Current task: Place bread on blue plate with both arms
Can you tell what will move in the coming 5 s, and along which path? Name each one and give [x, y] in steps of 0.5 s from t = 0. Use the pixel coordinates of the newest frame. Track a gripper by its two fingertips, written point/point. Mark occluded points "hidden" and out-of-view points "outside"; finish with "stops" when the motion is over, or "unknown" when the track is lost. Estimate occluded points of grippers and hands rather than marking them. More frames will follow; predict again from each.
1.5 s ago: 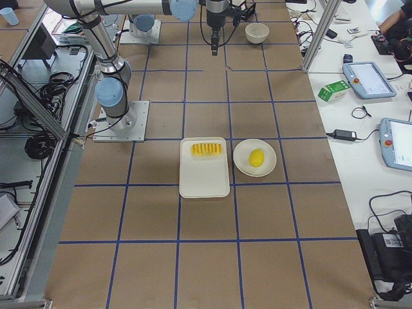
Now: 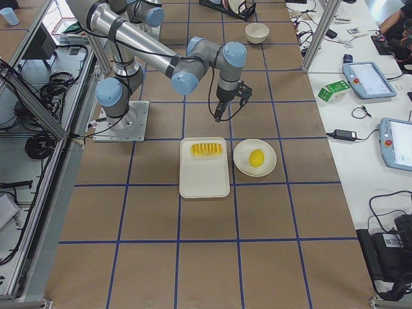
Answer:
ridged yellow bread: [206, 149] [206, 149] [206, 149] [206, 149] [206, 149] [204, 146] [208, 135] [212, 122] [217, 106] [221, 91] [222, 80]
blue plate: hidden hidden hidden hidden hidden hidden hidden [212, 6] [214, 23] [216, 38] [217, 49]
robot's left gripper: outside outside outside outside outside outside outside outside [212, 20]/[212, 20] [216, 43]/[216, 43] [215, 51]/[215, 51]
robot's right gripper: [224, 108]/[217, 122] [220, 127]/[215, 141] [217, 136]/[215, 151] [213, 142]/[212, 157] [212, 142]/[211, 158] [207, 143]/[207, 150] [208, 136]/[208, 138] [217, 121]/[217, 123] [222, 105]/[222, 106] [225, 86]/[225, 88] [226, 77]/[226, 79]

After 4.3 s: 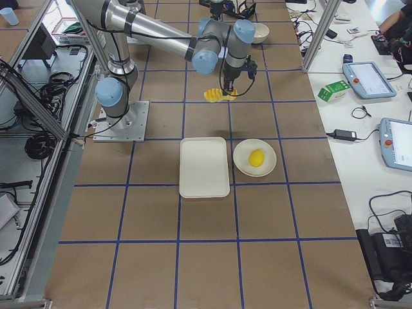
ridged yellow bread: [220, 95] [222, 84] [223, 73] [224, 64] [221, 64] [217, 64] stops
blue plate: [216, 33] [217, 45] [218, 57] [218, 66] stops
robot's left gripper: [216, 36]/[216, 36] [215, 50]/[215, 50] [220, 45]/[221, 47] [221, 20]/[226, 25] outside outside outside stops
robot's right gripper: [225, 93]/[225, 94] [225, 79]/[225, 81] [227, 72]/[227, 74] [228, 61]/[228, 62] [223, 59]/[223, 60] [220, 62]/[220, 63] [217, 64]/[217, 65] [219, 62]/[219, 66] [222, 54]/[222, 64] [225, 56]/[224, 66] [231, 59]/[227, 71]

